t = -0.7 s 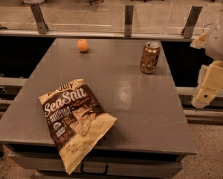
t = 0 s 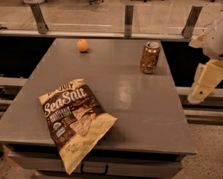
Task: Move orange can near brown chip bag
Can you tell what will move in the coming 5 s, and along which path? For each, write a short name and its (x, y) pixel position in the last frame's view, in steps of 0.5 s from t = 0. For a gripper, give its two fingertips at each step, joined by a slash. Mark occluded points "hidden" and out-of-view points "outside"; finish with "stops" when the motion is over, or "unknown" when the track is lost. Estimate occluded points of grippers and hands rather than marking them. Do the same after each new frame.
orange soda can: (150, 58) (150, 58) (150, 58) (150, 58) (150, 58) (149, 52) (147, 49) (129, 61) (112, 73) (100, 81) (97, 82)
robot gripper with yellow fingers: (192, 101)/(190, 44) (179, 85)/(183, 39) (166, 74)/(173, 36) (155, 68)/(163, 38) (147, 64)/(153, 46) (147, 57)/(153, 41) (145, 54)/(151, 39) (128, 67)/(131, 50) (112, 79)/(113, 61) (101, 88)/(100, 68) (98, 90)/(97, 69)

